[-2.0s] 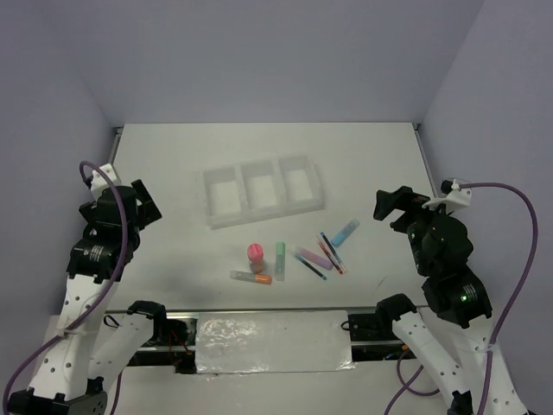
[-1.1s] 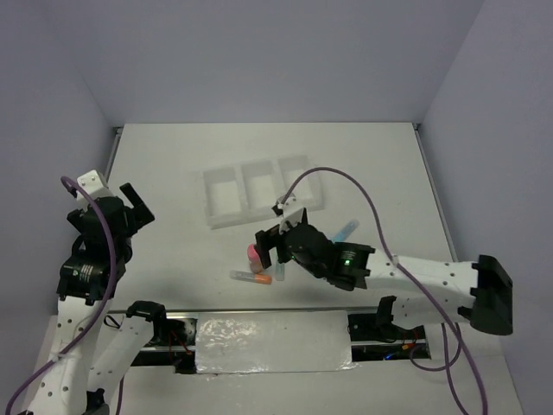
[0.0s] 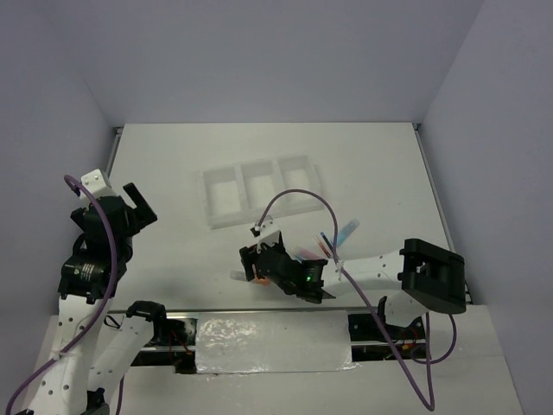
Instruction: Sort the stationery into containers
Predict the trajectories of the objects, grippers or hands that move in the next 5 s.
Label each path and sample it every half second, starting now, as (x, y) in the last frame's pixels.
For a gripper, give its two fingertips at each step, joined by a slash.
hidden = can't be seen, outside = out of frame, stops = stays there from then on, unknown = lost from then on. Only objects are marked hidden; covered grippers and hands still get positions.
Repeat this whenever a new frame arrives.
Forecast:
pink-capped small bottle: (256, 258) hidden (295, 175) (301, 180) (298, 178) (300, 181) stops
blue highlighter: (345, 233) (345, 233) (345, 233) (345, 233) (345, 233) (345, 233) (345, 233) (345, 232) (345, 229) (345, 225) (274, 169)
robot's left gripper: (111, 219)/(143, 203) (113, 217)/(145, 202) (114, 216)/(147, 201) (115, 216)/(148, 201) (116, 215)/(148, 200) (117, 215)/(150, 200) stops
robot's right gripper: (242, 259)/(262, 249) (246, 245)/(259, 238) (292, 161)/(305, 159) (292, 174)/(304, 172) (291, 175)/(302, 173) (284, 161)/(307, 157) (322, 202)/(349, 204) (335, 211)/(360, 220) (338, 227)/(354, 234) (343, 220)/(349, 223) (269, 161)/(275, 160)

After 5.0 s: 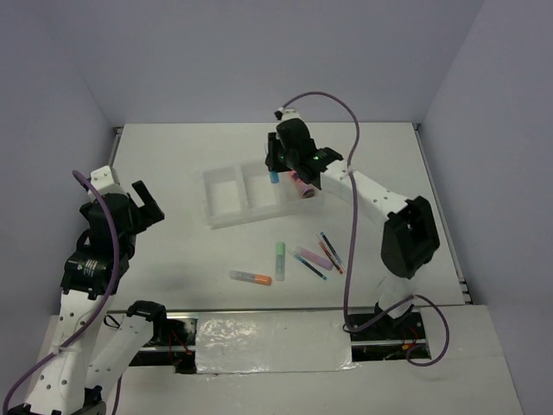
blue highlighter: (272, 168) (264, 191) stops
green highlighter: (280, 261) (280, 261) (280, 261) (280, 261) (277, 260) (267, 212) (262, 175) (268, 186) stops
orange highlighter: (251, 278) (251, 278) (251, 278) (251, 278) (251, 278) (251, 278) (251, 278) (251, 278) (251, 278) (255, 259) (263, 169)
robot's right gripper: (269, 161)/(275, 160) (252, 169)/(271, 165) (266, 227)/(284, 224) (274, 252)/(290, 250) (272, 257)/(278, 256) (255, 217)/(261, 215) (250, 166)/(264, 161) (234, 247)/(243, 231) (240, 284)/(246, 269) (247, 266)/(250, 260) (256, 162)/(262, 160)

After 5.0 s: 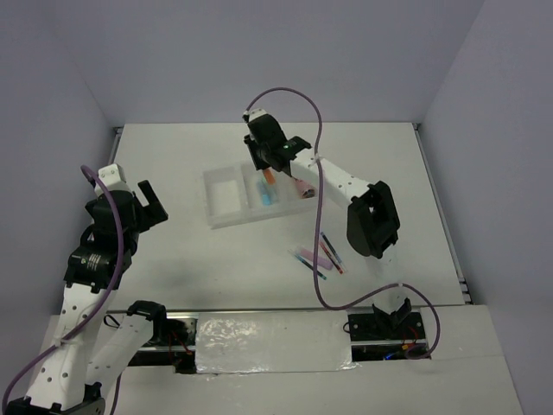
orange highlighter: (264, 168) (251, 193) stops
purple highlighter: (314, 258) (314, 258) (314, 258) (314, 258) (314, 258) (310, 252) (262, 185) (256, 176) stops
robot's left gripper: (125, 214)/(158, 202) (128, 214)/(161, 202) (138, 213)/(170, 203) (139, 213)/(172, 204) (139, 213)/(171, 204) (139, 213)/(171, 204) (138, 213)/(170, 204) (179, 215)/(208, 207) (264, 240)/(293, 237) (294, 252)/(319, 247) (296, 263)/(309, 261)
robot's right gripper: (257, 162)/(262, 160) (254, 176)/(277, 166) (307, 233)/(318, 226) (310, 253)/(317, 247) (310, 261)/(317, 255) (308, 255)/(313, 250) (257, 181)/(263, 177) (255, 182)/(278, 172) (332, 170)/(365, 169) (337, 190)/(368, 188) (339, 191)/(371, 189)

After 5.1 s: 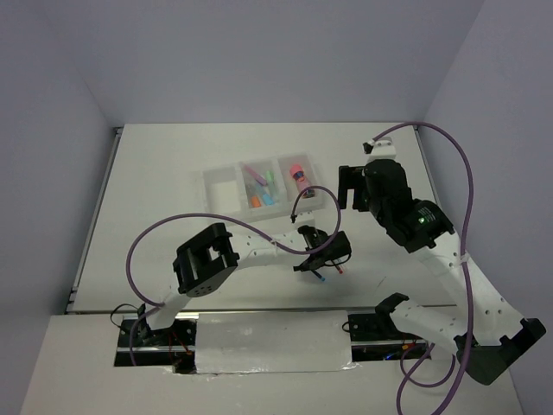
teal pen: (308, 266) (290, 270) (238, 221) (219, 198) stops
dark blue pen: (334, 252) (334, 252) (334, 252) (334, 252) (334, 252) (334, 252) (334, 252) (330, 250) (290, 206) (246, 176) (229, 172)
red pen: (329, 255) (329, 255) (329, 255) (329, 255) (329, 255) (328, 256) (322, 260) (311, 263) stops
robot's left gripper: (297, 263)/(309, 261) (289, 263)/(289, 263) (237, 213)/(237, 213) (214, 184)/(216, 183) (200, 185)/(225, 181) (179, 190)/(211, 183) (168, 204)/(200, 200) (177, 212)/(208, 209) (195, 213)/(224, 213) (143, 210)/(177, 203) (141, 212)/(174, 205)
robot's right gripper: (340, 191)/(372, 189) (341, 189)/(373, 187) (334, 191)/(364, 188) (327, 194)/(356, 190) (324, 205)/(349, 201) (321, 237)/(332, 234) (325, 242)/(331, 241) (326, 239)/(327, 239) (286, 200)/(287, 199) (241, 164)/(242, 164) (223, 159)/(225, 159)

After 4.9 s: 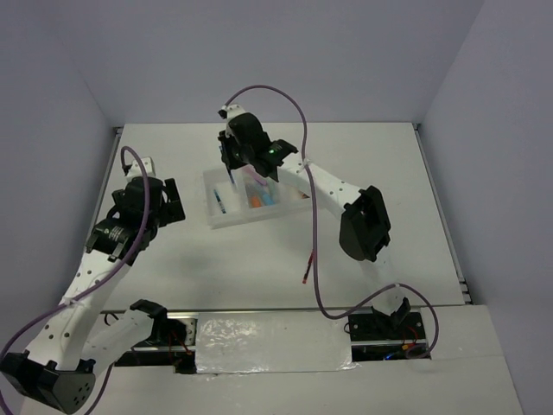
dark blue pen: (228, 169) (231, 190) (229, 195) stops
red pen: (310, 263) (310, 263) (310, 263) (310, 263) (311, 264) (266, 225) (227, 185) (227, 187) (227, 195) stops
robot's left gripper: (142, 213)/(175, 205) (143, 211)/(176, 204) (142, 210)/(175, 203) (144, 211)/(177, 204) (145, 210)/(178, 204) (144, 210)/(177, 203) (144, 211)/(177, 203) (143, 211)/(176, 203) (136, 212)/(170, 203) (115, 214)/(149, 200) (103, 220)/(136, 203)
robot's right gripper: (224, 159)/(226, 158) (215, 173)/(231, 166) (276, 190)/(293, 189) (305, 243)/(322, 245) (312, 258)/(313, 258) (268, 226)/(268, 226) (222, 177)/(222, 177) (214, 179)/(226, 171) (229, 186)/(252, 173) (334, 176)/(368, 173) (379, 208)/(413, 213)

